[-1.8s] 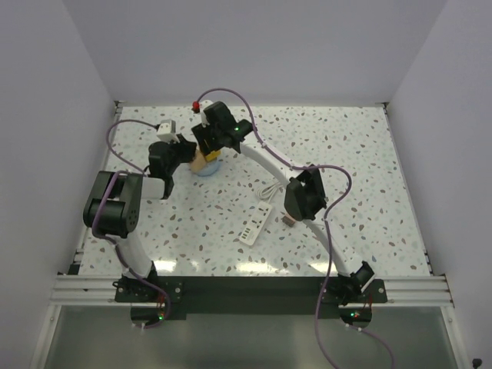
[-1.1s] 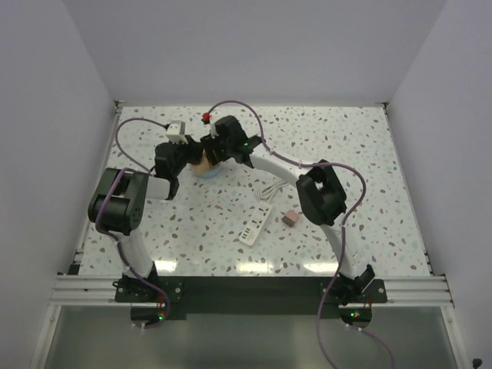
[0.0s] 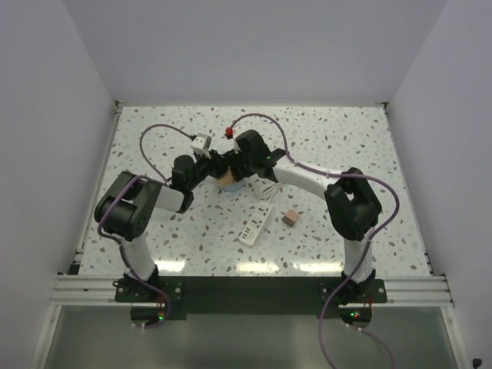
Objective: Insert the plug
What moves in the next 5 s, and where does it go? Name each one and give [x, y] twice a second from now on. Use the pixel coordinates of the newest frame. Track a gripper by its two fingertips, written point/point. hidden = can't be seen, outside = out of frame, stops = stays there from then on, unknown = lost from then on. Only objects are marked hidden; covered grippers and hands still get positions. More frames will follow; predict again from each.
yellow cube adapter: hidden [236, 165] [235, 159] [234, 154] [233, 154] [231, 153] [227, 154] [221, 158] stops
beige cube adapter: [223, 176] [223, 170] [222, 166] [221, 162] [220, 161] [219, 161] [213, 162] [206, 166] [202, 167] stops
round blue socket base: [231, 181] [232, 178] [230, 173] [229, 169] [228, 168] [227, 168] [223, 169] [217, 172] stops
robot's left gripper: [227, 157]/[233, 160] [212, 164]/[229, 168] [211, 167]/[228, 171] [211, 164]/[226, 169] [211, 163]/[225, 167] [210, 162]/[224, 167] [207, 162]/[222, 166] [200, 164]/[219, 170] [191, 163]/[213, 170] [187, 167]/[210, 173] [185, 168]/[208, 170]
robot's right gripper: [235, 173]/[248, 165] [234, 168]/[247, 159] [229, 161]/[241, 152] [227, 156]/[238, 147] [225, 156]/[237, 147] [225, 157]/[237, 148] [223, 158]/[235, 149] [216, 160]/[229, 151] [212, 161]/[225, 153] [212, 159]/[226, 152] [212, 164]/[233, 153]

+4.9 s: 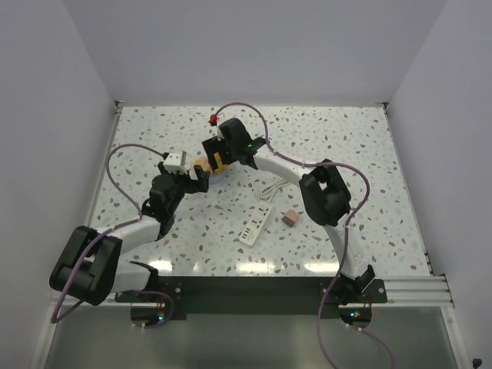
robot's left gripper: [185, 169]/[208, 171] [189, 159]/[212, 161] [192, 156]/[215, 158] [187, 152]/[211, 154] [213, 164]/[235, 174] [237, 193]/[256, 207] [235, 196]/[254, 210] [233, 199]/[252, 213] [236, 204]/[253, 220] [254, 203]/[269, 219] [262, 195]/[276, 205]
robot's right gripper: [211, 162]/[232, 152] [216, 164]/[237, 154] [222, 168]/[243, 157] [243, 181]/[265, 170] [276, 196]/[302, 192] [287, 202]/[309, 204] [283, 208]/[303, 211] [285, 211]/[298, 213] [282, 205]/[294, 206] [266, 187]/[278, 187] [259, 185]/[270, 184]

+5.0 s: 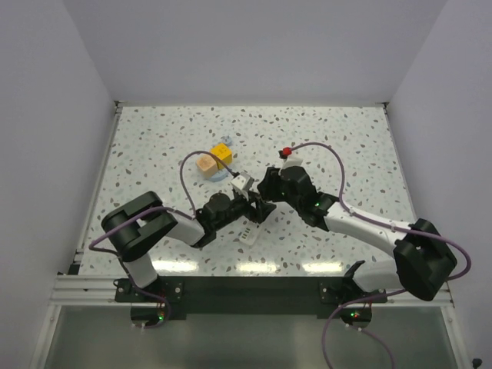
pink plug adapter: hidden hidden hidden [261, 203] [263, 202] [272, 195] [278, 189] hidden hidden hidden hidden
white power strip: [256, 224] [256, 224] [256, 224] [256, 224] [256, 224] [257, 223] [260, 221] [264, 221] [268, 221] stops
robot's left gripper: [263, 195]/[276, 205] [269, 203]/[269, 203] [269, 203]/[270, 203] [269, 207]/[269, 207] [268, 206]/[269, 207] [257, 200]/[270, 212] [253, 209]/[269, 223] [269, 213]/[277, 225] [266, 206]/[277, 228] [256, 210]/[268, 233] [256, 211]/[268, 233]
robot's right gripper: [259, 185]/[270, 185] [261, 187]/[272, 186] [256, 191]/[278, 187] [258, 190]/[276, 187] [259, 193]/[268, 191] [269, 186]/[279, 185] [276, 180]/[286, 178] [280, 187]/[290, 185] [277, 200]/[286, 196] [276, 202]/[286, 198] [275, 203]/[285, 199]

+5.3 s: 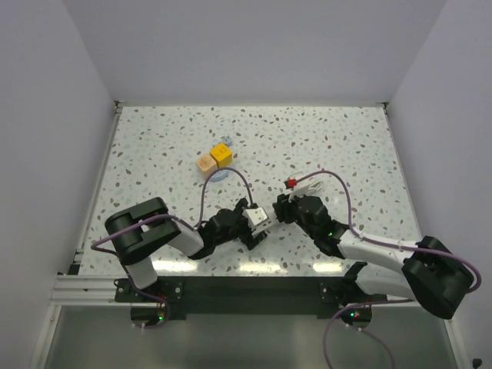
white power strip: [268, 223] [267, 223] [265, 223] [262, 221] [260, 220] [258, 219] [255, 216] [251, 214] stops
robot's left gripper: [255, 212]/[267, 234] [252, 209]/[265, 231] [249, 208]/[262, 229] [248, 207]/[261, 228] [247, 208]/[261, 228] [244, 205]/[258, 224] [242, 204]/[257, 222] [240, 203]/[253, 219] [236, 199]/[253, 217] [212, 175]/[236, 187] [158, 169]/[185, 162]
robot's right gripper: [274, 203]/[284, 199] [274, 205]/[284, 200] [275, 204]/[285, 200] [272, 206]/[283, 201] [272, 211]/[283, 207] [268, 208]/[279, 205] [259, 204]/[270, 201] [257, 202]/[268, 200] [257, 207]/[281, 199] [274, 183]/[301, 177] [312, 169]/[339, 173]

